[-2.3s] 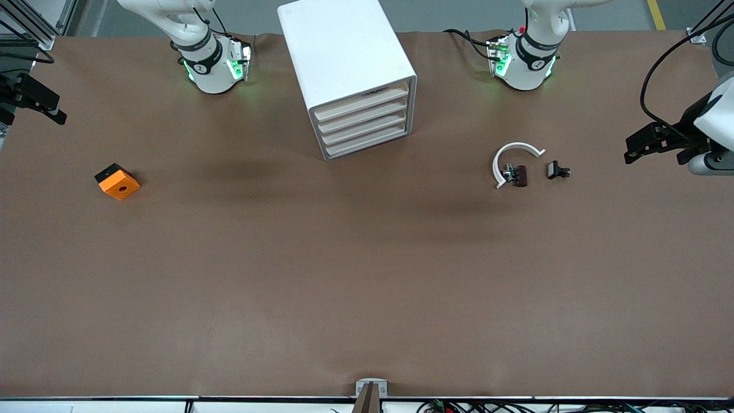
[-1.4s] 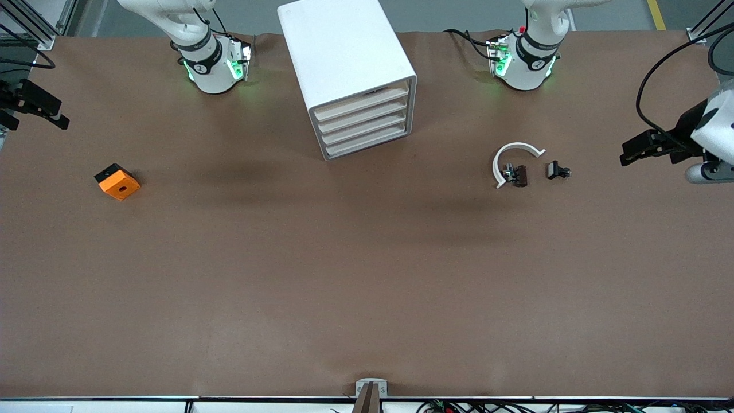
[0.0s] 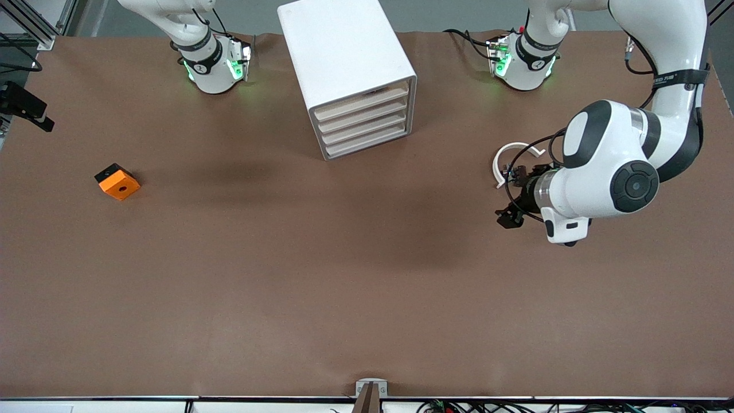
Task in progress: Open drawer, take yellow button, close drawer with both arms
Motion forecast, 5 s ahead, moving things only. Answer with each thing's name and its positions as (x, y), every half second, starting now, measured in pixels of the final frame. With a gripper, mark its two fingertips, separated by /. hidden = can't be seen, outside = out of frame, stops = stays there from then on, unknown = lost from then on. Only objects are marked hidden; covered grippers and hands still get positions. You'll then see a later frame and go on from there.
robot's left gripper: (500, 213)/(520, 183) (473, 195)/(488, 161) (458, 160)/(471, 127) (437, 154)/(447, 124) (417, 153)/(425, 127) (401, 149)/(406, 125) (391, 136)/(393, 122) (385, 119)/(386, 106) (391, 109)/(393, 97) (400, 103)/(401, 93) (401, 97)/(403, 87)

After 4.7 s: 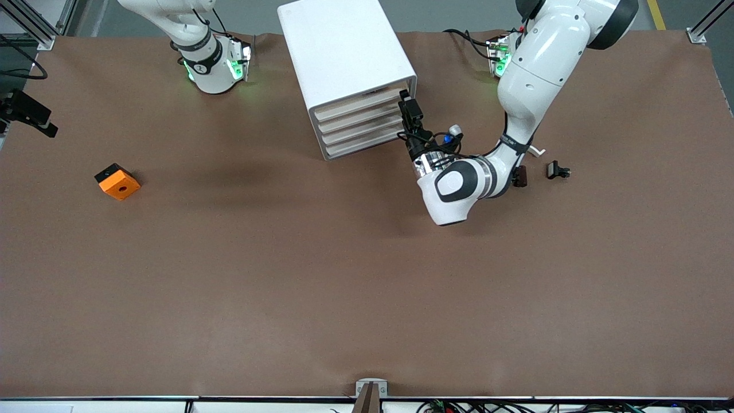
white top drawer: (349, 60) (349, 60) (349, 60) (349, 60) (350, 62) (360, 91) (363, 98) (367, 108) stops
yellow button with black body: hidden hidden hidden hidden hidden (383, 105) (387, 111) (395, 122) stops
robot's left gripper: (401, 100)/(402, 90) (400, 96)/(402, 86) (397, 90)/(398, 82) (396, 88)/(396, 85) (396, 90)/(397, 87) (405, 109)/(405, 106) (410, 116)/(410, 114) (416, 126)/(416, 123) (420, 133)/(420, 129) (425, 147)/(425, 129) (424, 148)/(425, 127)
robot's right gripper: (4, 130)/(52, 134) (3, 130)/(52, 134) (4, 130)/(52, 134) (4, 130)/(53, 134) (4, 130)/(53, 134) (15, 140)/(63, 143) (21, 162)/(67, 165) (47, 164)/(88, 171) (134, 146)/(165, 168) (211, 116)/(235, 146) (287, 76)/(305, 108)

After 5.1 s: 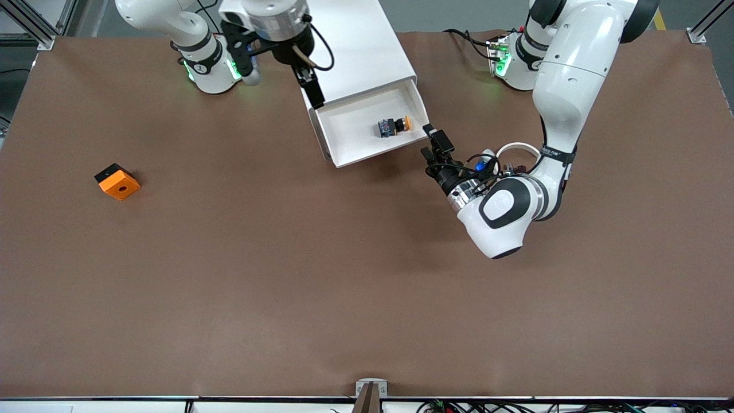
yellow button with black body: (395, 126) (395, 126) (395, 126) (395, 126) (395, 126) (395, 126) (395, 126) (395, 126) (384, 129) (332, 137) (251, 153)
robot's left gripper: (423, 147)/(425, 126) (425, 141)/(431, 117) (438, 146)/(451, 119) (465, 165)/(489, 140) (496, 203)/(526, 184) (548, 215)/(582, 201) (538, 231)/(572, 219) (516, 244)/(551, 231) (496, 243)/(532, 230) (450, 233)/(486, 220) (401, 212)/(435, 200)
robot's right gripper: (302, 72)/(318, 105) (357, 76)/(368, 108) (380, 97)/(390, 128) (387, 108)/(396, 139) (388, 108)/(398, 138) (388, 110)/(397, 138) (390, 120)/(395, 133) (391, 120)/(396, 134) (380, 122)/(388, 135) (331, 127)/(344, 140) (242, 150)/(258, 161)

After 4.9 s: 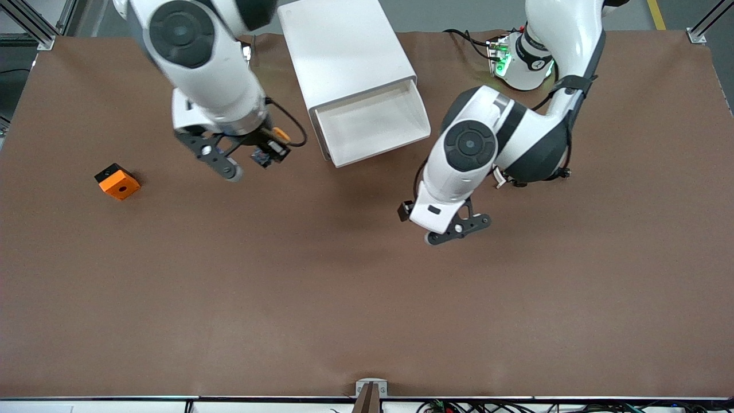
white top drawer: (369, 112) (369, 112) (369, 112) (369, 112) (367, 106) (363, 98) (358, 85) (353, 69) (349, 61) stops
yellow button with black body: (271, 147) (179, 176) (123, 208) (118, 222) (117, 227) (119, 229) (122, 235) (128, 241) (134, 242) (139, 241) (140, 244)
robot's left gripper: (409, 216)/(444, 204) (376, 197)/(410, 187) (357, 182)/(389, 172) (348, 170)/(380, 160) (341, 160)/(372, 149) (335, 151)/(364, 137) (332, 140)/(360, 125) (329, 134)/(358, 120) (328, 130)/(357, 117) (329, 136)/(358, 121) (351, 167)/(379, 149)
robot's right gripper: (260, 145)/(275, 157) (169, 175)/(186, 183) (116, 207)/(133, 212) (109, 223)/(125, 227) (108, 230)/(123, 232) (107, 229)/(121, 232) (111, 239)/(125, 241) (118, 242)/(133, 243) (126, 243)/(140, 245) (131, 243)/(144, 243) (128, 247)/(145, 248)

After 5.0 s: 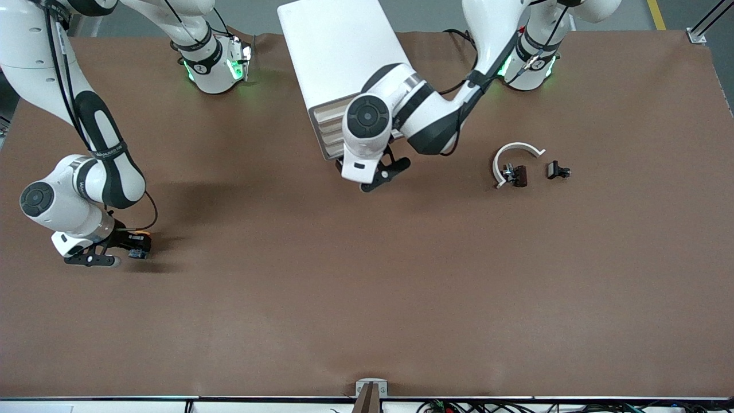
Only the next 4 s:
robot's left gripper: (349, 165)/(377, 147) (396, 208)/(425, 191) (476, 226)/(510, 216) (586, 209)/(623, 206) (624, 180)/(666, 178) (645, 166)/(693, 165) (653, 166)/(703, 165) (655, 162)/(705, 162) (648, 161)/(698, 161)
robot's right gripper: (129, 247)/(145, 248) (100, 248)/(131, 250) (66, 226)/(101, 227) (39, 193)/(82, 193) (46, 196)/(91, 195) (16, 174)/(62, 176) (21, 152)/(66, 156) outside/(48, 123) (10, 113)/(58, 117)

